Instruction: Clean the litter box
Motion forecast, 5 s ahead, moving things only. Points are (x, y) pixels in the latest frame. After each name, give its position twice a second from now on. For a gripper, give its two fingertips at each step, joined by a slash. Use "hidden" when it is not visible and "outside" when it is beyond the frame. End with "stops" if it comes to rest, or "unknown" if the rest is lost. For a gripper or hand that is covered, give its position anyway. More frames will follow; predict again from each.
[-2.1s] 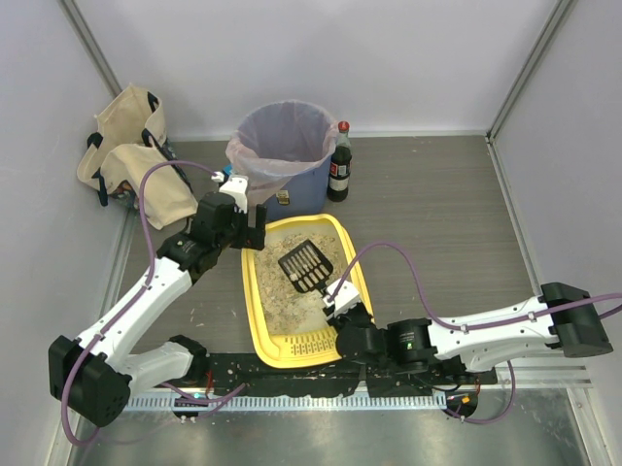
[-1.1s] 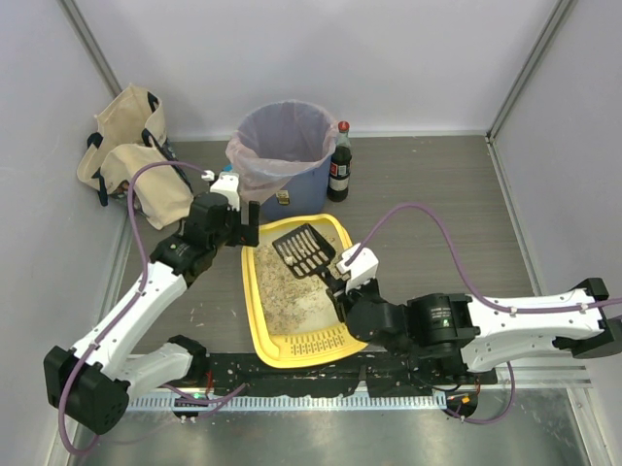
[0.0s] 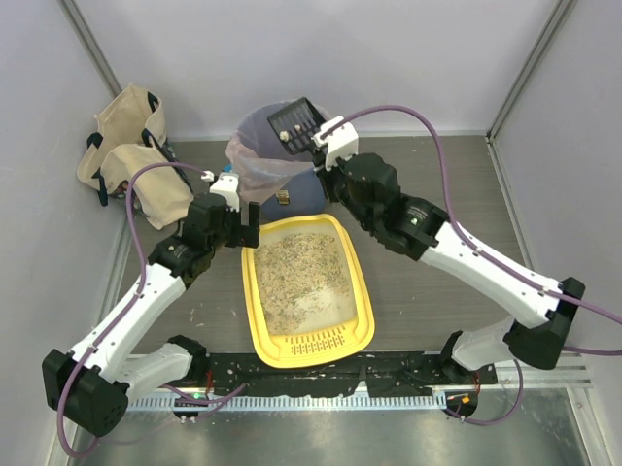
black slotted litter scoop: (303, 136) (309, 122) (305, 124) (302, 128) (304, 132) (294, 138) (294, 143) (294, 140) (318, 172) (312, 242) (307, 272)
robot's left gripper: (222, 223)/(257, 227) (223, 222)/(259, 227) (225, 223)/(260, 228) (225, 223)/(260, 228) (225, 223)/(260, 228) (226, 214)/(262, 219) (228, 197)/(265, 201) (230, 203)/(266, 207) stops
robot's right gripper: (319, 168)/(329, 162) (325, 151)/(333, 144) (327, 151)/(332, 143) (326, 148)/(329, 140) (330, 150)/(330, 144) (322, 153)/(320, 149) (321, 163)/(319, 159) (320, 163)/(321, 160) (338, 206)/(346, 201) (329, 275)/(338, 267) (332, 320)/(340, 312)

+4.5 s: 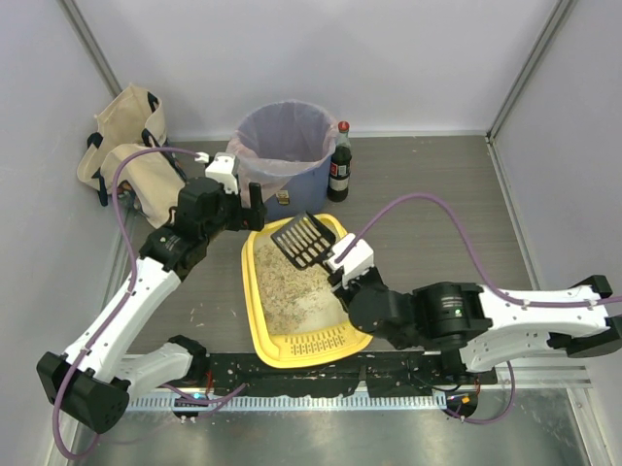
black slotted litter scoop: (311, 249) (307, 275) (302, 300) (293, 298) (288, 289) (289, 278) (296, 274) (297, 274) (301, 274) (306, 275) (309, 274)
robot's right gripper: (332, 278)/(341, 271) (332, 321)/(340, 314) (326, 313)/(332, 305) (316, 314)/(322, 308) (309, 308)/(316, 303) (309, 302)/(317, 298) (311, 306)/(319, 301) (315, 305)/(323, 300) (322, 312)/(330, 306) (327, 312)/(336, 306) (333, 308)/(341, 302)

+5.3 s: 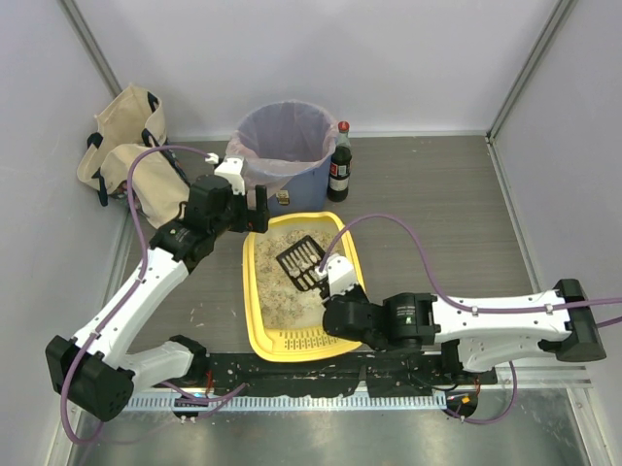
black slotted litter scoop: (309, 272) (323, 231) (327, 184) (319, 137) (310, 117) (310, 124) (307, 120) (303, 125) (300, 129) (298, 122) (307, 113)
robot's right gripper: (332, 305)/(341, 299) (341, 271)/(351, 265) (344, 225)/(354, 221) (336, 176)/(346, 172) (336, 151)/(344, 143) (341, 149)/(345, 140) (340, 141)/(341, 133) (337, 135)/(337, 127) (331, 140)/(328, 134) (330, 134)/(329, 129) (337, 133)/(340, 128)

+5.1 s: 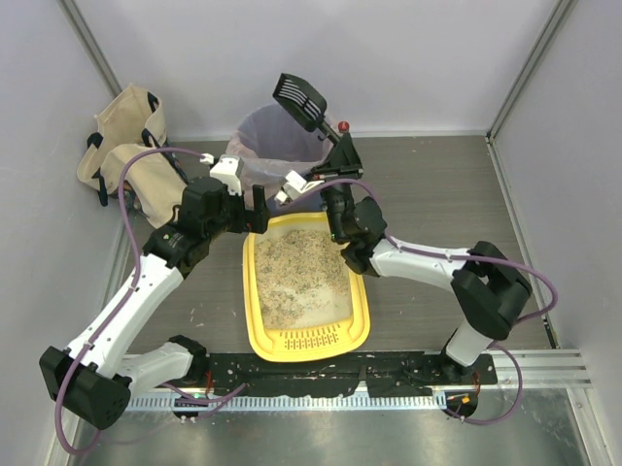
black slotted litter scoop: (309, 112) (320, 143) (322, 210) (321, 272) (306, 299) (293, 287) (284, 279) (284, 275) (291, 279) (296, 282) (302, 277)
robot's left gripper: (234, 207)/(269, 212) (234, 207)/(269, 212) (229, 208)/(265, 212) (228, 207)/(263, 211) (233, 226)/(265, 229) (242, 237)/(264, 239) (249, 241)/(261, 242) (250, 240)/(261, 241) (249, 240)/(261, 241) (242, 235)/(265, 238) (232, 223)/(265, 227)
robot's right gripper: (339, 137)/(343, 133) (340, 185)/(351, 178) (347, 272)/(356, 267) (338, 303)/(347, 297) (325, 311)/(332, 305) (312, 297)/(319, 292) (307, 294)/(314, 288) (307, 291)/(314, 286) (313, 294)/(321, 290) (316, 299)/(323, 293) (323, 298)/(330, 292)

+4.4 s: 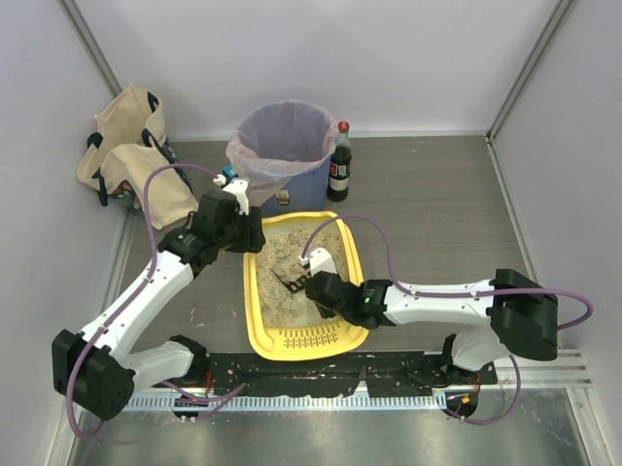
black slotted litter scoop: (295, 282) (301, 278) (306, 274) (310, 270) (307, 271) (309, 270) (311, 272) (312, 274) (310, 271) (316, 253) (314, 220)
robot's left gripper: (244, 237)/(264, 239) (233, 227)/(265, 230) (221, 198)/(258, 203) (216, 206)/(253, 211) stops
robot's right gripper: (318, 300)/(326, 295) (322, 295)/(329, 290) (323, 300)/(330, 294) (325, 295)/(333, 289) (322, 295)/(330, 290) (321, 297)/(329, 291) (323, 297)/(331, 291) (330, 298)/(338, 293) (323, 298)/(331, 292) (335, 286)/(344, 281) (332, 245)/(342, 240)

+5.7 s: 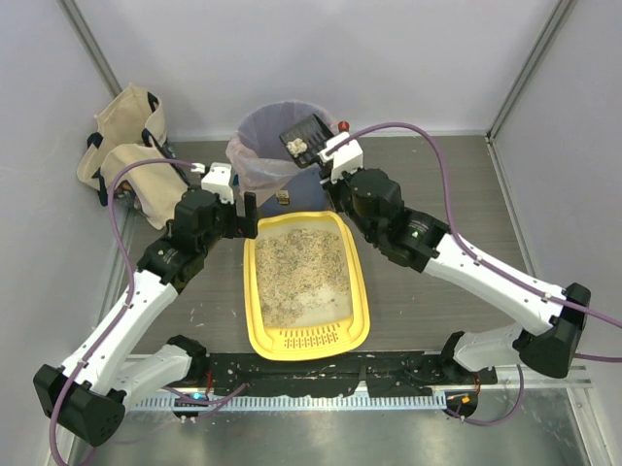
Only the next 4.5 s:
black slotted litter scoop: (314, 149) (315, 143) (316, 139) (316, 133) (317, 132) (317, 137) (309, 146) (305, 127) (310, 149) (323, 217)
robot's left gripper: (222, 208)/(258, 213) (221, 208)/(258, 213) (221, 208)/(258, 213) (233, 211)/(267, 216) stops
robot's right gripper: (327, 177)/(336, 172) (326, 167)/(333, 160) (332, 164)/(337, 155) (333, 156)/(337, 147) (333, 152)/(335, 144) (336, 154)/(335, 148) (326, 163)/(324, 159) (325, 150)/(324, 146) (334, 169)/(343, 163) (344, 248)/(354, 242)

